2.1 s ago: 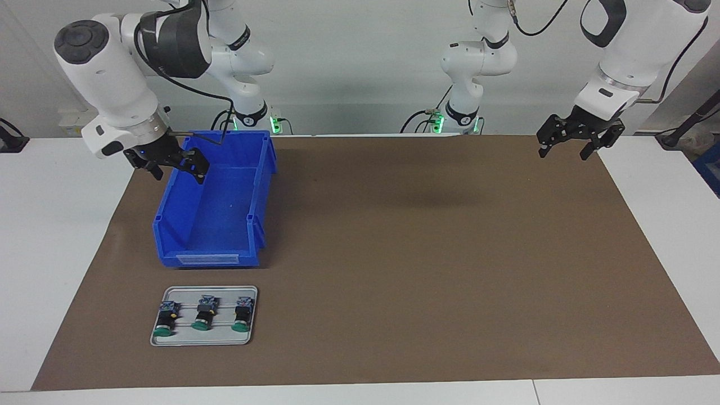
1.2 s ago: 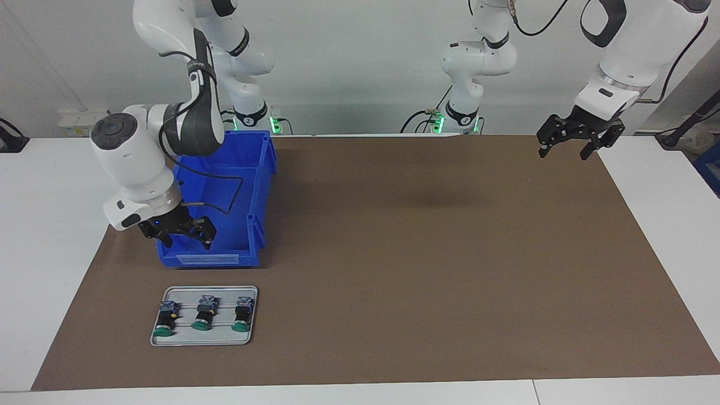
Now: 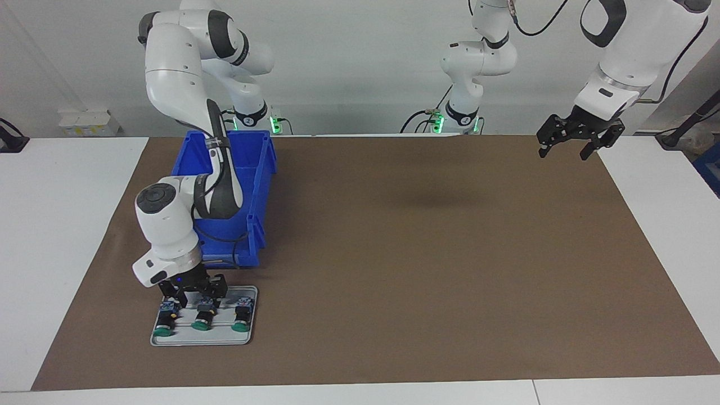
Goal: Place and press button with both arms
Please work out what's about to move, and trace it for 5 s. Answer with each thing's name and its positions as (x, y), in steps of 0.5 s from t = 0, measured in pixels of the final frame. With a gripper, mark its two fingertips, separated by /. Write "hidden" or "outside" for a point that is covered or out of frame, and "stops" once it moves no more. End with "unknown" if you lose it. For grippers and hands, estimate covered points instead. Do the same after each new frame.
green push button: (205, 313) (204, 312) (211, 301) (235, 276) (323, 242) (380, 224) (391, 230) (391, 236) stops
robot's left gripper: (544, 154)/(583, 156) (544, 154)/(583, 156) (544, 154)/(583, 156) (544, 154)/(583, 156) (544, 154)/(583, 156) (544, 154)/(583, 156) (544, 154)/(583, 156) (544, 154)/(583, 156) (536, 155)/(577, 160) (488, 168)/(526, 183) (435, 208)/(463, 225)
robot's right gripper: (186, 305)/(217, 305) (196, 308)/(213, 309) (196, 299)/(211, 300) (227, 268)/(242, 271) (324, 229)/(335, 237) (389, 215)/(395, 226) (395, 226)/(399, 237) (388, 234)/(392, 259) (368, 205)/(376, 233) (305, 164)/(323, 189) (252, 149)/(286, 160)

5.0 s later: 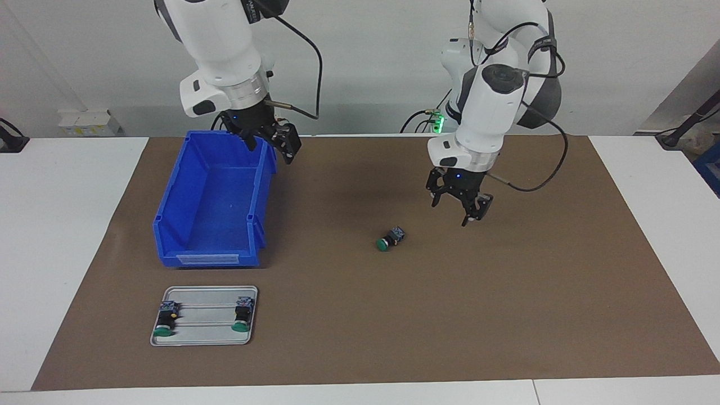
green push button: (390, 239) (390, 239) (388, 239) (388, 241) (389, 245) (410, 246) (435, 244) (432, 233) (419, 225) (408, 217) (407, 213)
robot's left gripper: (438, 205)/(466, 222) (396, 232)/(418, 250) (378, 239)/(396, 256) (379, 240)/(393, 253) (380, 249)/(388, 255) (406, 254)/(415, 261) (433, 242)/(441, 251) (429, 231)/(436, 241) (412, 221)/(420, 230) (402, 212)/(409, 220) (402, 210)/(410, 218)
robot's right gripper: (256, 147)/(290, 159) (204, 174)/(240, 178) (170, 175)/(206, 175) (140, 142)/(179, 140) (152, 141)/(191, 139) (157, 144)/(196, 142) (167, 145)/(207, 143) (166, 150)/(206, 148) (159, 158)/(199, 156) (151, 142)/(193, 140) (157, 140)/(199, 138)

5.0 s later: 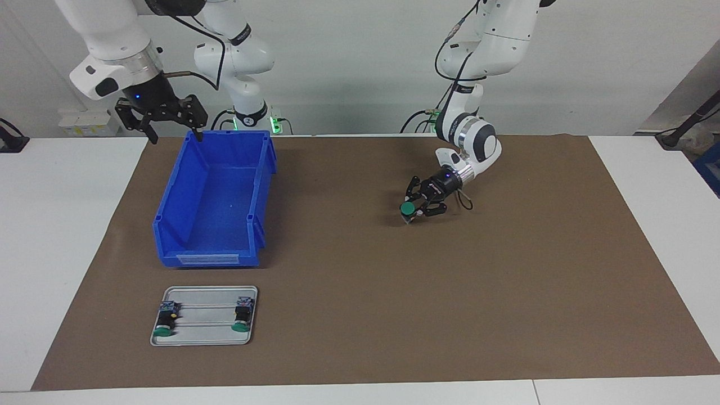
green push button: (407, 213) (409, 214) (406, 222) stops
robot's left gripper: (402, 211)/(410, 218) (404, 212)/(411, 220) (401, 223)/(408, 231) (397, 228)/(404, 235) (397, 228)/(405, 235) (396, 223)/(411, 238) (398, 220)/(416, 238) (402, 219)/(420, 238) (420, 218)/(434, 236) (431, 209)/(444, 229) (442, 196)/(455, 214)

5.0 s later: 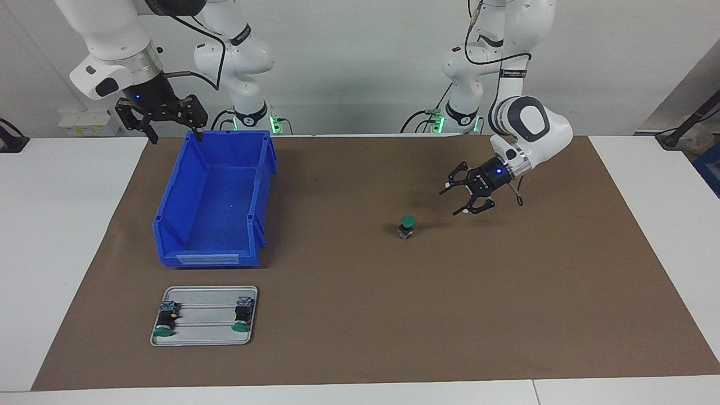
robot's left gripper: (441, 196)/(455, 215) (446, 200)/(446, 200) (432, 201)/(432, 201) (419, 211)/(420, 211) (411, 217)/(411, 217) (408, 220)/(408, 220) (411, 220)/(412, 220) (439, 200)/(468, 208) (466, 191)/(500, 198) (481, 191)/(516, 196) (501, 188)/(540, 192)

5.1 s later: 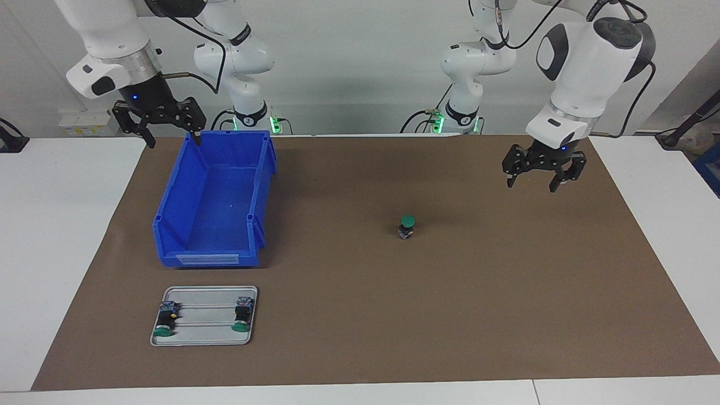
robot's left gripper: (514, 183)/(554, 187) (537, 161)/(580, 164) (538, 158)/(579, 160) (535, 152)/(575, 154) stops
robot's right gripper: (154, 145)/(197, 143) (153, 142)/(195, 140) (148, 137)/(190, 136) (153, 141)/(193, 140) (223, 149)/(261, 151) (309, 170)/(345, 174) (370, 196)/(403, 200) (390, 219)/(421, 219) (393, 231)/(422, 228) stops

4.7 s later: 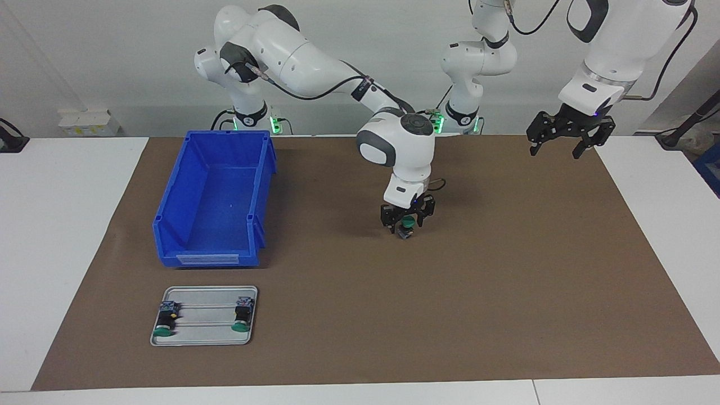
green push button: (406, 227) (406, 227) (406, 227) (407, 227) (407, 229) (394, 235) (306, 237) (220, 230) (199, 220) (218, 223) (221, 224)
robot's right gripper: (393, 232)/(418, 226) (395, 230)/(417, 224) (395, 231)/(416, 225) (397, 231)/(415, 226) (400, 231)/(411, 228) (387, 237)/(399, 235) (291, 235)/(305, 236) (207, 224)/(222, 227) (200, 219)/(213, 220) (217, 223)/(229, 224) (224, 224)/(235, 225)

